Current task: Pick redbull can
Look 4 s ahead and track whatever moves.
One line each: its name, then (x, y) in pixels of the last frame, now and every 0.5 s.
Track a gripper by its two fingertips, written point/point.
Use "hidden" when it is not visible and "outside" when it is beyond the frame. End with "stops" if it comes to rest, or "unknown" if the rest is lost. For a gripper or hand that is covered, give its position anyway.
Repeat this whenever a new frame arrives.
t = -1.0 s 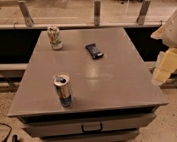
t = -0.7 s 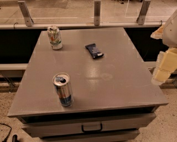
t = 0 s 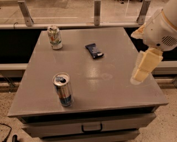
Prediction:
blue and silver Red Bull can: (63, 90) (63, 90) (63, 90) (63, 90) (63, 90) (63, 86) (65, 82) (69, 68) (73, 55)
robot gripper: (134, 82)/(132, 35) (102, 90)/(101, 43) (79, 97)/(80, 50) (66, 104)/(67, 58) (58, 105)/(59, 66) (55, 95)/(55, 74) (55, 86)/(56, 68) (58, 71)/(61, 52) (62, 56)/(65, 37)

